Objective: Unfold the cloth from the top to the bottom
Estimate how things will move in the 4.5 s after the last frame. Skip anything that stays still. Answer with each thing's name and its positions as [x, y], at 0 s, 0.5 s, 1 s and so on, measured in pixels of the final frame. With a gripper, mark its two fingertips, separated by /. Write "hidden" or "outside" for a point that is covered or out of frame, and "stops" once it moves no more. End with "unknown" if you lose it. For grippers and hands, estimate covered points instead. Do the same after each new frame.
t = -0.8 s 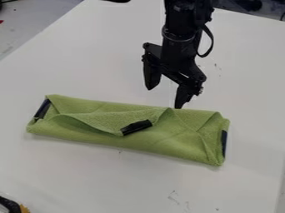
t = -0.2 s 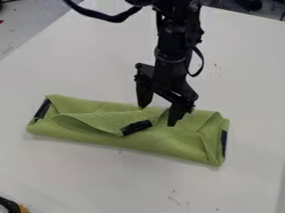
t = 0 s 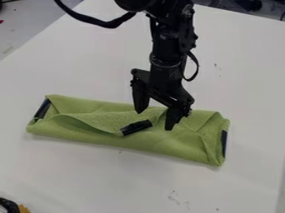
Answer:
green cloth with dark tape: [131, 129] [131, 129] [131, 129] [131, 130] [131, 132] [131, 139] [130, 145] [129, 152] [128, 156] [127, 158]
black robot gripper: [139, 113]/[168, 130] [137, 119]/[165, 135] [137, 120]/[164, 135] [143, 124]/[156, 130] [146, 136]/[151, 138] [145, 162]/[152, 164] [144, 188]/[153, 190] [143, 211]/[153, 211] [141, 211]/[151, 211] [130, 211]/[161, 211]

